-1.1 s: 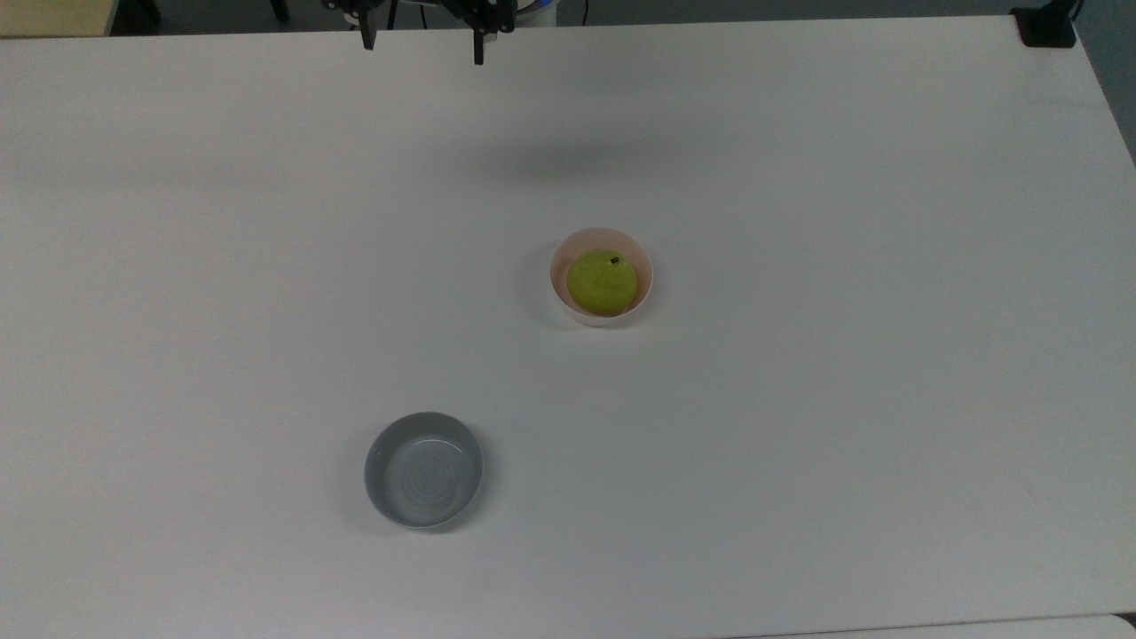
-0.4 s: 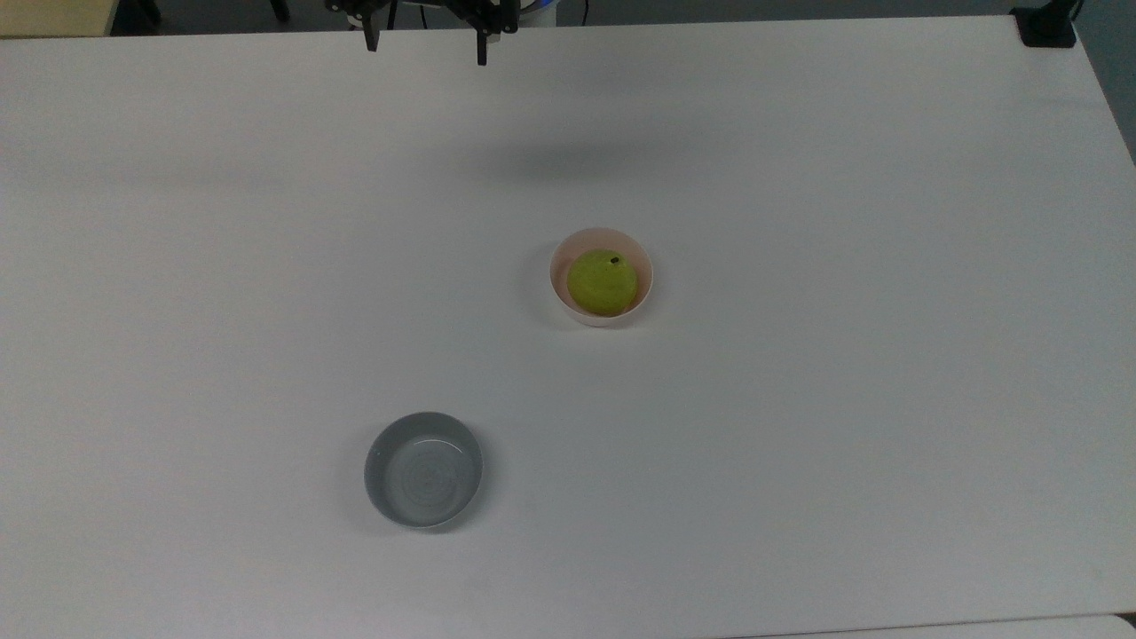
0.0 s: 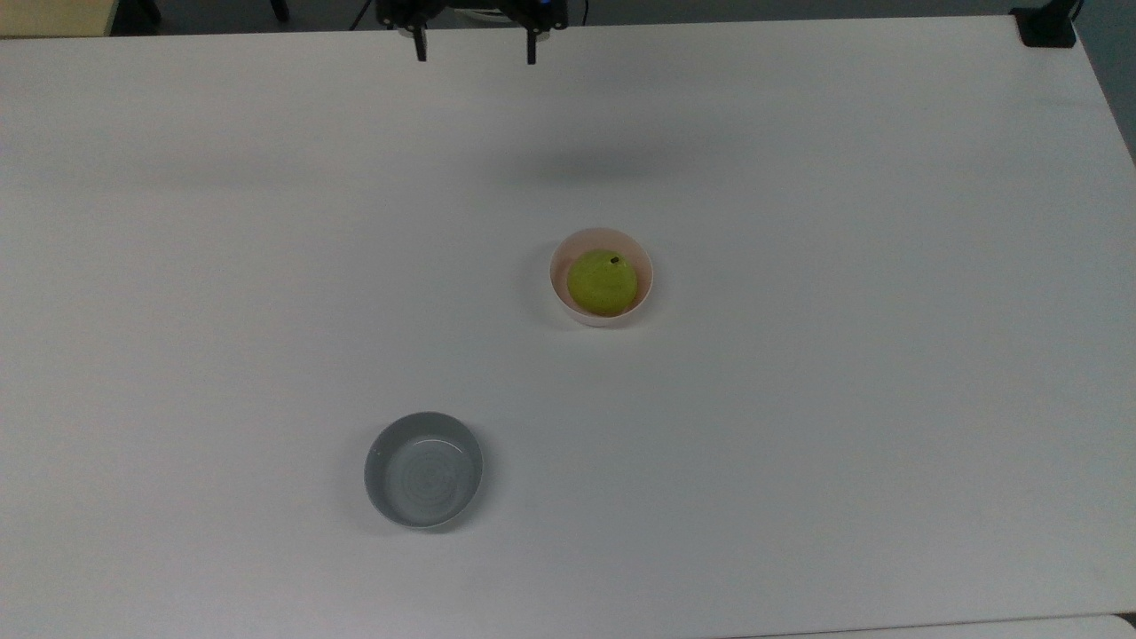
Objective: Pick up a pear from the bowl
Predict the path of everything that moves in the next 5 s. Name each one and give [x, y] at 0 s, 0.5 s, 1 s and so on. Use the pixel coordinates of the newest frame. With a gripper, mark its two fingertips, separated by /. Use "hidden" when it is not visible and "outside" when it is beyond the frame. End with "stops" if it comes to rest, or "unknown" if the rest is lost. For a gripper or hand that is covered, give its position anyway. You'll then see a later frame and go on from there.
green pear: [602, 282] [602, 282] [602, 282] [602, 282] [602, 282] [602, 282] [602, 282] [602, 282] [602, 282] [601, 271] [594, 243]
gripper: [425, 62]/[521, 64] [534, 74]/[626, 62] [572, 191]/[653, 175] [564, 247]/[639, 232] [564, 270]/[637, 254] [565, 282]/[634, 266] [566, 284]/[633, 268] [571, 288]/[632, 273] [573, 288]/[631, 273] [571, 281]/[631, 267] [565, 244]/[629, 232]

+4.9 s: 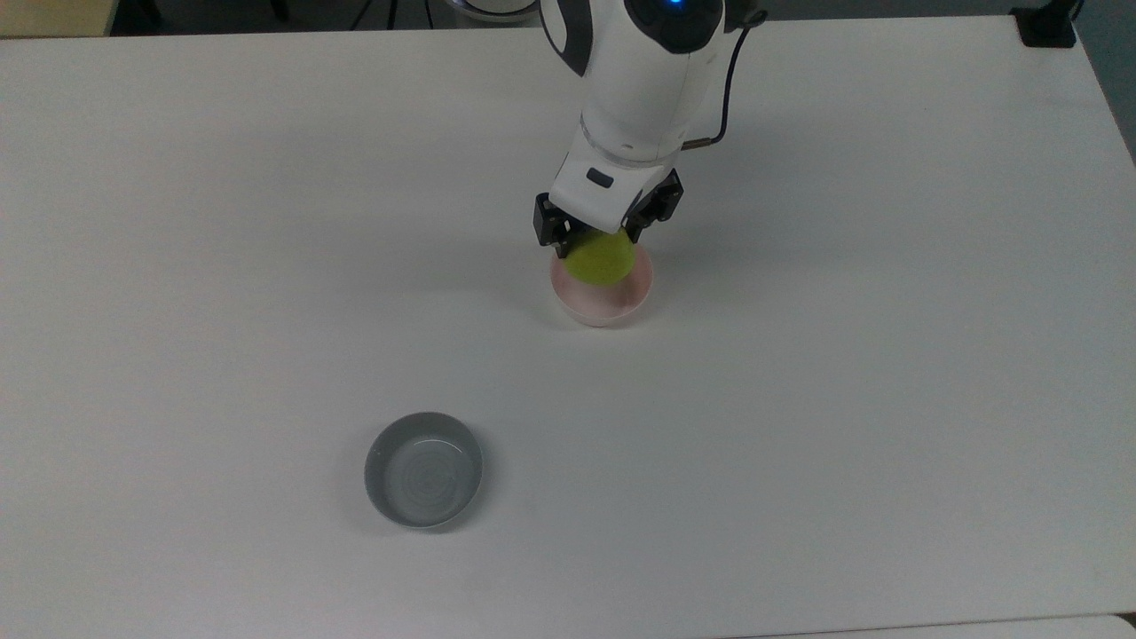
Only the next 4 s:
green pear: [600, 250] [568, 217] [410, 223] [368, 243] [356, 270] [354, 295] [355, 303] stops
gripper: [566, 256]/[628, 243] [534, 218]/[603, 208] [373, 221]/[444, 217] [324, 227]/[396, 226] [324, 269]/[392, 267] [326, 298]/[391, 296] [325, 302]/[390, 300] [320, 301]/[394, 300] [297, 258]/[382, 259]

